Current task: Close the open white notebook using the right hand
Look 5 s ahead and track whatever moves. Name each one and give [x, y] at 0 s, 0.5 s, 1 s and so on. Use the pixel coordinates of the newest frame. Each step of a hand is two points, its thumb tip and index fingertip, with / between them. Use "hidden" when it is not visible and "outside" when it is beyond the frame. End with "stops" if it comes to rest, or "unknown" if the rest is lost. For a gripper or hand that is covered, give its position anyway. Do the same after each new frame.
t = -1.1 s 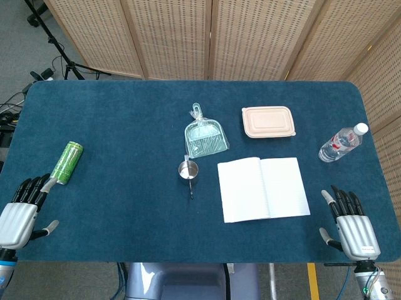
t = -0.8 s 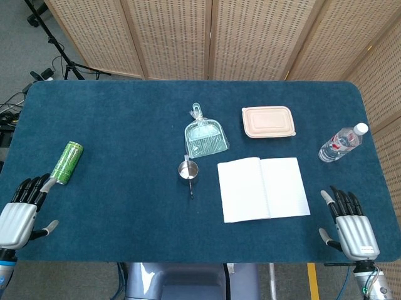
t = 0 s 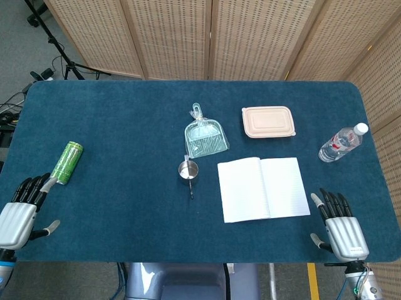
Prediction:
right hand: [312, 234]/[312, 194] [302, 238]/[301, 198] [278, 234]/[277, 195] [265, 229]/[263, 190] [257, 227]/[256, 188] [255, 227]/[254, 189] [251, 229]/[250, 191] [247, 229]/[245, 191] [244, 226]/[242, 189] [245, 221]/[244, 186] [247, 214]/[245, 183]

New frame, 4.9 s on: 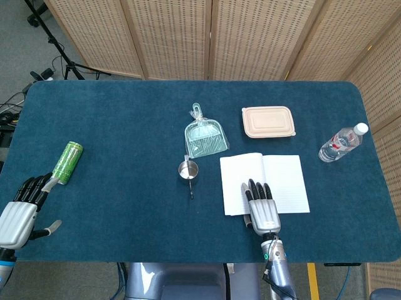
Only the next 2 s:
white notebook: [264, 184] [269, 179] [278, 176] [283, 179] [282, 181]
right hand: [246, 216]/[244, 184] [251, 209]/[251, 179] [258, 200]/[263, 170] [277, 191]/[284, 161] [291, 199]/[298, 164]

